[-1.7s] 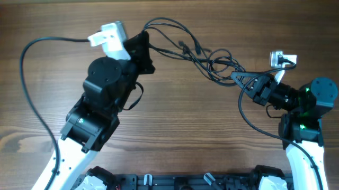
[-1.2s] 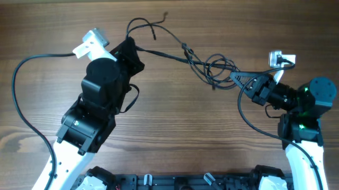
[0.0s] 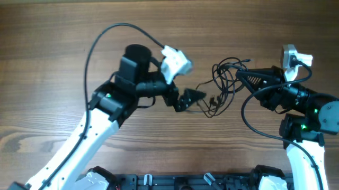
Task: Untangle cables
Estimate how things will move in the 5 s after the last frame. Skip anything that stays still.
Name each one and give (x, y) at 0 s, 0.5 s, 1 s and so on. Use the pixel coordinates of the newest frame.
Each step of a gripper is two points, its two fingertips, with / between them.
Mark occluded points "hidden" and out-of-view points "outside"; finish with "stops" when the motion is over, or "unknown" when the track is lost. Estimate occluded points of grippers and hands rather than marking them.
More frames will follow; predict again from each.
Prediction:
short thick black cable: (227, 81) (226, 82) (226, 82) (226, 83) (228, 84) (228, 85) (221, 80) (213, 76) (218, 82) (217, 88) (219, 86)
long black cable: (225, 85) (224, 86) (223, 86) (223, 87) (225, 89) (225, 90) (219, 85) (213, 81) (217, 86) (218, 93) (221, 94)
thin black cable: (215, 95) (213, 95) (212, 94) (212, 95) (215, 99) (217, 101) (217, 93) (216, 86) (218, 90) (217, 99) (215, 102)
robot's left gripper: (191, 70)/(205, 94) (214, 89)/(214, 89) (155, 53)/(177, 49) (201, 62)/(210, 81) (212, 66)/(221, 75) (226, 72)/(226, 72) (188, 43)/(188, 43) (206, 68)/(206, 68) (211, 71)/(211, 71) (218, 74)/(218, 74) (220, 80)/(220, 80)
robot's right gripper: (237, 73)/(237, 73) (236, 78)/(236, 78) (236, 73)/(236, 73) (237, 75)/(237, 75) (238, 75)/(238, 75) (239, 77)/(238, 72) (234, 67)/(237, 66) (222, 82)/(248, 65) (224, 89)/(245, 63) (233, 78)/(233, 78) (238, 74)/(239, 73)

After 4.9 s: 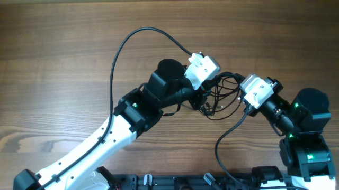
short thick black cable: (220, 89) (217, 78) (212, 62) (166, 56) (199, 69) (210, 76) (205, 66) (203, 62) (202, 62) (179, 59) (173, 48)
long black cable: (221, 96) (219, 86) (214, 70) (166, 70) (196, 84) (206, 91) (211, 85) (226, 74) (241, 79) (199, 79) (168, 77)
thin black cable: (216, 103) (213, 94) (205, 81) (182, 87) (201, 93) (205, 96) (211, 91) (218, 85) (222, 85) (193, 87) (173, 87)
robot's left gripper: (220, 80)/(220, 80) (210, 64)/(210, 65) (182, 52)/(182, 52) (168, 42)/(168, 42) (204, 59)/(204, 59) (208, 64)/(208, 64) (193, 43)/(193, 43) (162, 48)/(163, 48) (167, 41)/(167, 41) (165, 33)/(165, 33) (183, 22)/(183, 22)
robot's right gripper: (236, 75)/(237, 74) (240, 74)/(240, 74) (249, 55)/(249, 55) (263, 53)/(279, 67) (230, 81)/(259, 63) (211, 97)/(226, 68) (225, 75)/(225, 75) (250, 58)/(251, 58) (286, 89)/(286, 93) (279, 76)/(295, 99) (216, 90)/(237, 77)

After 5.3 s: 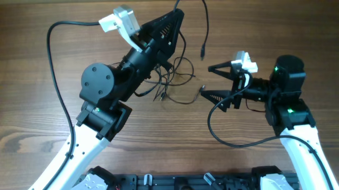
short thick black cable: (181, 38) (204, 46) (208, 64) (237, 75) (261, 77) (283, 77) (322, 116) (326, 130) stops
long black cable: (169, 78) (159, 79) (181, 86) (207, 108) (217, 111) (222, 108) stops
thin black cable: (174, 88) (179, 91) (185, 91) (213, 108) (219, 116) (218, 121) stops
robot's left gripper: (180, 12)/(180, 12) (214, 27)/(214, 27) (164, 28)/(184, 20) (147, 67)/(171, 57) (175, 76)/(197, 76) (180, 79)/(204, 81) (180, 79)/(204, 81) (180, 79)/(204, 81) (180, 79)/(204, 81) (146, 70)/(175, 66) (143, 70)/(172, 65)
robot's right gripper: (201, 92)/(208, 69) (185, 84)/(188, 68) (190, 67)/(190, 67) (245, 27)/(246, 27) outside outside outside outside outside (292, 73)/(303, 96) (243, 101)/(259, 116)

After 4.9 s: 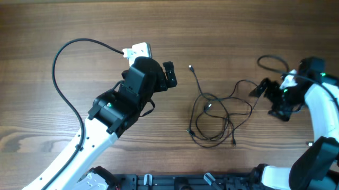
long black cable: (222, 108) (224, 107) (249, 88) (258, 65) (266, 49) (274, 61) (250, 52) (256, 47) (257, 46) (245, 49) (228, 59)
thin black cable: (218, 121) (220, 120) (241, 104) (244, 94) (243, 91) (239, 110) (228, 117) (228, 117) (228, 117) (219, 119) (195, 119)
robot's left gripper: (143, 70)/(172, 65) (143, 70)/(172, 65) (143, 70)/(172, 65) (143, 70)/(172, 65) (143, 70)/(172, 65) (143, 70)/(172, 65) (143, 70)/(172, 65) (196, 78)/(217, 86) (223, 84)/(233, 104) (223, 77)/(223, 77) (186, 51)/(186, 51)
robot's right gripper: (250, 95)/(268, 112) (243, 116)/(245, 118) (265, 77)/(265, 77) (266, 32)/(267, 32) outside outside outside outside outside outside outside

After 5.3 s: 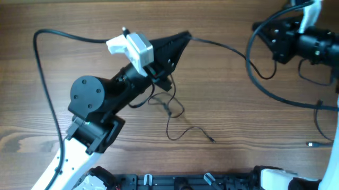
long black cable: (212, 63) (200, 45) (191, 53) (188, 47) (188, 53) (215, 47) (270, 52) (324, 65) (315, 77) (293, 79) (289, 79)
thin black cable: (177, 115) (187, 108) stops
robot's left gripper: (189, 31)/(189, 31) (179, 4)/(179, 4) (179, 5)/(179, 5) (175, 2)/(175, 2) (189, 11)/(189, 11) (163, 7)/(192, 17) (169, 28)/(196, 36) (168, 42)/(194, 48) (168, 43)/(194, 49) (164, 51)/(191, 57) (147, 63)/(176, 65)
robot's right gripper: (249, 29)/(249, 28) (212, 41)/(213, 40) (191, 54)/(192, 50) (188, 64)/(189, 55) (184, 61)/(184, 59) (210, 27)/(210, 27) (306, 13)/(306, 13) outside outside (302, 52)/(329, 62) (256, 54)/(278, 57)

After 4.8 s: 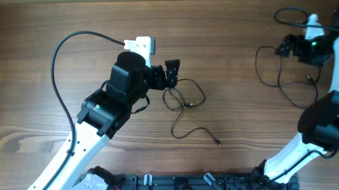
long black cable: (289, 79) (289, 79) (289, 79) (312, 54) (317, 46) (319, 42) stops
thin black cable: (187, 108) (187, 108) (187, 108) (187, 108) (187, 108) (187, 108) (187, 108) (187, 108) (186, 110) (188, 110) (220, 69)
robot's left gripper: (150, 60)/(178, 62) (146, 66)/(175, 68) (146, 66)/(175, 68) (146, 66)/(175, 68) (146, 66)/(175, 68) (146, 66)/(175, 68) (146, 66)/(174, 68) (106, 58)/(135, 51) (97, 61)/(127, 53) stops
robot's right gripper: (273, 53)/(296, 59) (238, 55)/(258, 55) (255, 51)/(255, 51) outside (329, 20)/outside (248, 43)/(267, 51) (183, 87)/(200, 80) (170, 103)/(186, 94) (164, 106)/(180, 94) (180, 95)/(180, 95) (250, 35)/(251, 35)

